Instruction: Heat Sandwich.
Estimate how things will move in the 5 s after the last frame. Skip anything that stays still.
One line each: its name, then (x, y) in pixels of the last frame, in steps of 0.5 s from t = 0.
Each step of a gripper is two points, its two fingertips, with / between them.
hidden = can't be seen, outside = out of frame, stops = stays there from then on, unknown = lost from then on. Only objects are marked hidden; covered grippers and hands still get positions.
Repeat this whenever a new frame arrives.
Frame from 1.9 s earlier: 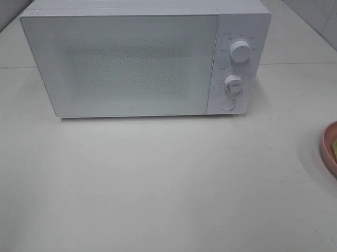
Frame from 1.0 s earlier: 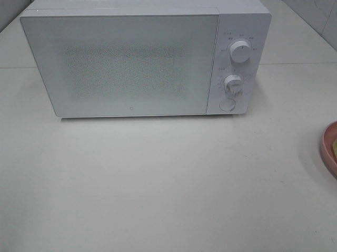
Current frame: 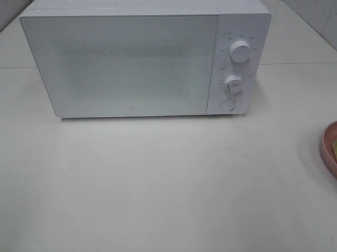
black robot gripper: outside outside (312, 60)/(336, 47) (298, 73)/(335, 66) (279, 88)/(325, 83) (262, 101)/(308, 99) (244, 125)/(292, 124) (241, 127)/(287, 127) (250, 115)/(266, 112) (256, 127)/(263, 121) (258, 133)/(259, 127)

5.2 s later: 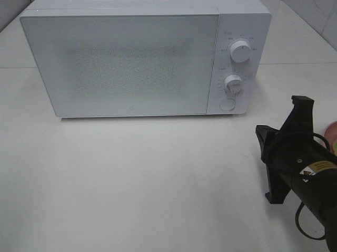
white microwave door: (125, 66) (125, 66) (125, 66) (125, 66) (125, 66) (125, 66) (122, 76) (110, 97) (95, 109) (83, 118) (75, 123)
black robot gripper: (258, 132)/(258, 127) (243, 132)/(244, 127) (234, 121)/(234, 116) (230, 108)/(230, 103) (226, 105)/(227, 100) (224, 107)/(225, 102) (224, 107)/(224, 102) (223, 107)/(224, 102) (224, 106)/(225, 101) (224, 105)/(225, 100) (226, 112)/(228, 108)

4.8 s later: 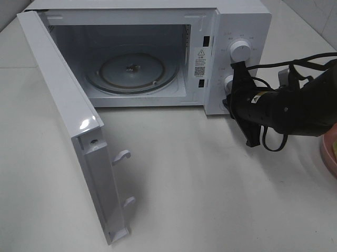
black robot gripper: (225, 104)/(226, 100) (227, 123)/(231, 120) (234, 150)/(240, 151) (269, 178)/(289, 172) (296, 179)/(318, 170) (314, 170)/(336, 160) (310, 158)/(336, 146) (307, 168)/(335, 155) (303, 179)/(333, 160) (318, 174)/(329, 162) (328, 171)/(332, 163)

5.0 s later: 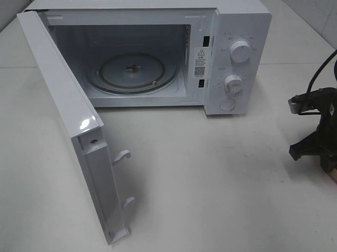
pink plate with sandwich: (336, 150) (336, 150) hidden hidden (336, 135) (326, 148) (313, 157) (293, 152) (273, 147) (252, 143) (230, 141)
black robot gripper: (328, 171)/(332, 163) (334, 171)/(336, 163) (334, 167)/(336, 160) (334, 169)/(336, 160) (334, 170)/(336, 161) (329, 176)/(331, 166) (322, 177)/(324, 166) (310, 156)/(312, 142) (298, 134)/(301, 119) (283, 125)/(281, 108) (261, 121)/(256, 106)

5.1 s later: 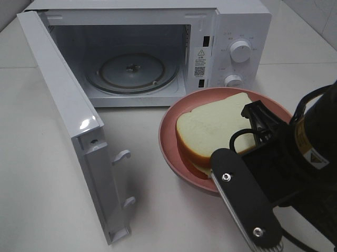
pink plate with sandwich: (226, 140) (218, 138) (211, 136) (189, 123) (167, 112) (151, 106) (141, 101) (134, 96) (129, 89) (128, 79) (127, 72)
black robot gripper: (257, 121)/(251, 106) (254, 116)/(247, 101) (250, 111)/(243, 96) (227, 98)/(220, 84) (201, 89)/(194, 74) (182, 83)/(176, 70) (167, 80)/(162, 66) (155, 74)/(150, 61) (147, 68)/(142, 55) (140, 59)/(136, 46) (138, 55)/(134, 43)

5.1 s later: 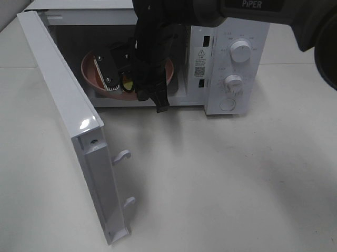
pink plate with sandwich: (127, 71) (129, 64) (130, 65) (130, 67) stops
black robot gripper: (138, 54)/(134, 43) (141, 50)/(139, 39) (143, 54)/(142, 40) (145, 58)/(145, 42) (147, 62)/(148, 43) (161, 69)/(162, 43) (174, 77)/(175, 43) (191, 97)/(193, 40) (208, 139)/(209, 40) (234, 159)/(264, 53) (249, 168)/(295, 59)

